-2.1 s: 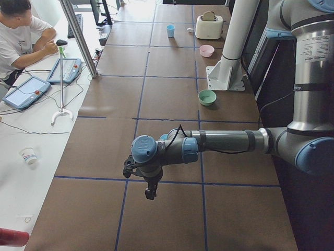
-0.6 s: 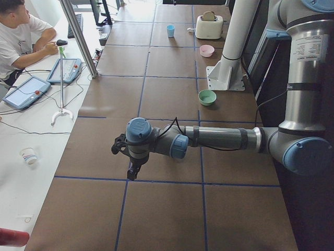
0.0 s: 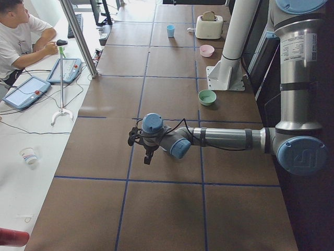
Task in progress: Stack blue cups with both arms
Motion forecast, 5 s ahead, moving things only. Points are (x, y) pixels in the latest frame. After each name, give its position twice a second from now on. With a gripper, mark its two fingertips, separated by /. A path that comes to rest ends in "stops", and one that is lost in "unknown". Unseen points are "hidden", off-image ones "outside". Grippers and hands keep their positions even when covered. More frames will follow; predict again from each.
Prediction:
light blue cup: (166, 142) (166, 142) (166, 141) (166, 139) (165, 136) (158, 118) (155, 92) (163, 74) stops
robot's left gripper: (148, 162)/(153, 147) (158, 158)/(161, 143) (162, 154)/(165, 140) (164, 154)/(165, 143) (164, 146)/(164, 145) (156, 123)/(156, 122) (155, 86)/(156, 85) (163, 73)/(163, 73) (165, 75)/(165, 74) (164, 76)/(165, 70) (156, 91)/(161, 82)

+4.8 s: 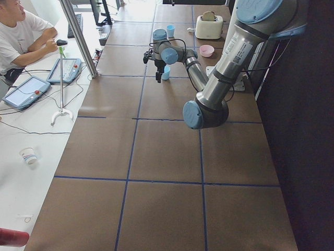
light blue cup: (171, 31) (171, 31) (171, 31) (171, 31) (171, 31) (171, 31) (169, 31) (167, 31) (166, 34) (168, 45) (170, 55)
robot's left gripper: (160, 83)/(163, 74) (145, 119)/(153, 108) (148, 177)/(156, 160) (156, 195)/(162, 175) (156, 195)/(162, 175) (156, 195)/(163, 175) (156, 195)/(163, 175) (156, 195)/(163, 175) (155, 194)/(162, 174) (156, 194)/(160, 174) (155, 193)/(159, 172)
robot's right gripper: (173, 6)/(171, 2) (173, 6)/(170, 2) (172, 6)/(169, 2) (167, 13)/(166, 9) (167, 23)/(167, 19) (171, 27)/(170, 22) (172, 29)/(171, 27) (169, 28)/(169, 28) (165, 32)/(165, 31) (169, 45)/(169, 44) (172, 55)/(172, 55)

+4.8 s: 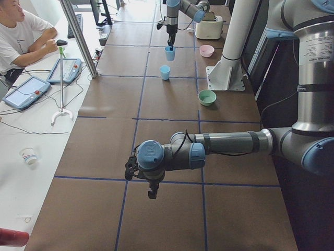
light blue cup: (170, 53) (168, 57) (167, 61) (165, 65) (165, 69) stops
robot's right gripper: (172, 53)/(172, 53) (169, 59)/(169, 59) (168, 61)/(168, 61) (167, 62)/(167, 61) (165, 62)/(167, 57) (159, 47)/(161, 41) (158, 22)/(157, 17) (169, 6)/(166, 1) (177, 3)/outside stops

